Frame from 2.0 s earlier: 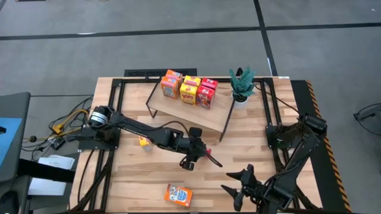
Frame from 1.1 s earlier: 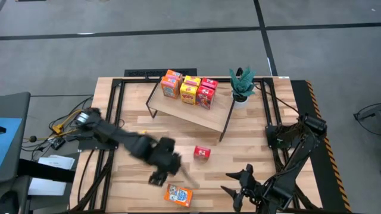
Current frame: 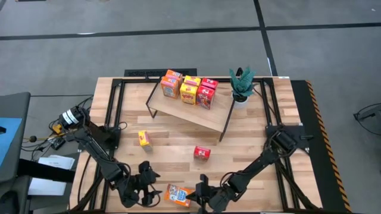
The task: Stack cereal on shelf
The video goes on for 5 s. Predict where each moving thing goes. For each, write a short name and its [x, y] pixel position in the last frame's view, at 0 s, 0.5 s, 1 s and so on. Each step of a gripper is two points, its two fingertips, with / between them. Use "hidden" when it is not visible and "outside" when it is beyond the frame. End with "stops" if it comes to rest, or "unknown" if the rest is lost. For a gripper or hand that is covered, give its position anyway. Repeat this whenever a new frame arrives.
orange cereal box: [179, 195] [184, 190] [188, 186] [185, 185] [179, 184] [172, 183] stops
robot's left gripper: [161, 178]/[163, 192] [164, 176]/[166, 191] [176, 179]/[176, 187] [177, 186]/[177, 186] [168, 179]/[168, 179] [168, 178]/[168, 178] [164, 184]/[164, 187] [146, 162]/[148, 173] [143, 155]/[146, 164] stops
robot's right gripper: [186, 198]/[186, 198] [191, 189]/[191, 189] [196, 183]/[196, 182] [200, 189]/[200, 188] [198, 193]/[200, 187] [191, 192]/[194, 183] [183, 198]/[185, 185] [190, 189]/[192, 175] [188, 188]/[183, 175] [180, 181]/[172, 171] [175, 185]/[165, 173]

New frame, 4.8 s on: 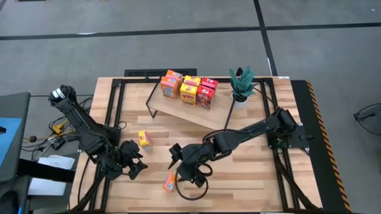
robot's right gripper: [178, 182]/[168, 170] [176, 186]/[166, 174] [173, 187]/[163, 176] [175, 185]/[165, 175] [174, 184]/[165, 174] [174, 183]/[165, 172] stops

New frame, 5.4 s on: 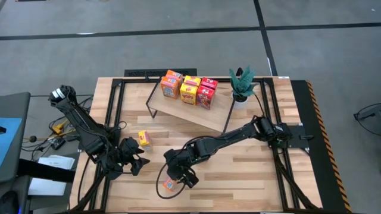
orange cereal box: [171, 182] [171, 182] [173, 182] [170, 148] [167, 120] [164, 102] [166, 99] stops
robot's left gripper: [145, 152]/[150, 161] [145, 152]/[150, 161] [145, 152]/[150, 161] [145, 153]/[150, 161] [145, 149]/[150, 158] [144, 148]/[149, 157] [144, 148]/[149, 157] stops
robot's right gripper: [177, 184]/[168, 172] [176, 183]/[169, 173] [175, 181]/[170, 174] [174, 160]/[171, 153] [170, 104]/[172, 97] [166, 98]/[170, 92] [169, 98]/[173, 92] [169, 99]/[173, 92] [169, 100]/[174, 90] [170, 94]/[175, 85] [167, 101]/[169, 94]

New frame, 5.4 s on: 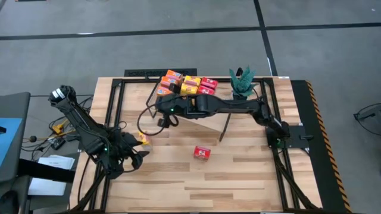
robot's left gripper: [144, 144]/[150, 153] [147, 126]/[149, 129] [146, 112]/[146, 112] [156, 111]/[156, 111] [161, 106]/[161, 106] [163, 103]/[163, 103] [161, 99]/[161, 99] [168, 108]/[168, 108] [173, 107]/[173, 107] stops
robot's right gripper: [158, 102]/[159, 101] [182, 90]/[183, 90] [209, 82]/[209, 81] [210, 80]/[211, 80] [211, 79]/[211, 79] [211, 80]/[211, 79] [211, 80]/[212, 79] [212, 84]/[213, 83] stops

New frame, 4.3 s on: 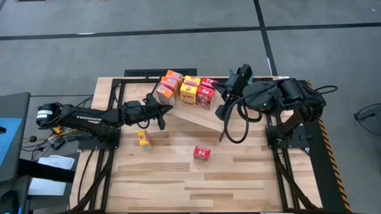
robot's left gripper: [173, 106]/[173, 106] [171, 102]/[171, 102] [158, 101]/[158, 101] [149, 91]/[149, 91] [154, 91]/[154, 91] [155, 91]/[155, 91] [152, 93]/[152, 93] [158, 97]/[158, 97] [157, 94]/[157, 94] [156, 95]/[156, 95] [147, 123]/[146, 126]
robot's right gripper: [213, 84]/[213, 83] [212, 85]/[213, 83] [213, 86]/[213, 85] [213, 85]/[213, 84] [213, 85]/[213, 84] [213, 85]/[213, 84] [213, 87]/[214, 86] [213, 88]/[214, 86] [213, 87]/[213, 87] [211, 94]/[212, 92] [214, 146]/[216, 134]

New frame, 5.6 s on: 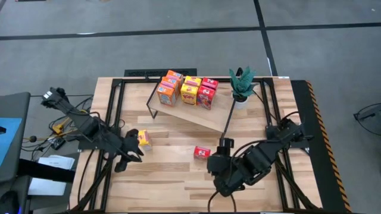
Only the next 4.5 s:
yellow cereal box: [145, 141] [145, 141] [145, 141] [145, 141] [145, 141] [150, 144] [157, 147] [163, 150] [165, 152] hidden
robot's left gripper: [144, 155]/[143, 161] [147, 139]/[149, 143] [148, 134]/[150, 138] [132, 122]/[134, 123] [137, 128]/[137, 128] [147, 137]/[147, 137] [157, 144]/[157, 144] [164, 149]/[164, 149] stops
robot's right gripper: [213, 169]/[214, 154] [213, 169]/[214, 154] [205, 163]/[206, 149] [164, 151]/[164, 136] [164, 156]/[164, 142] [166, 159]/[165, 145] [165, 168]/[161, 154] [166, 161]/[160, 146] [169, 159]/[161, 146] [169, 157]/[161, 144]

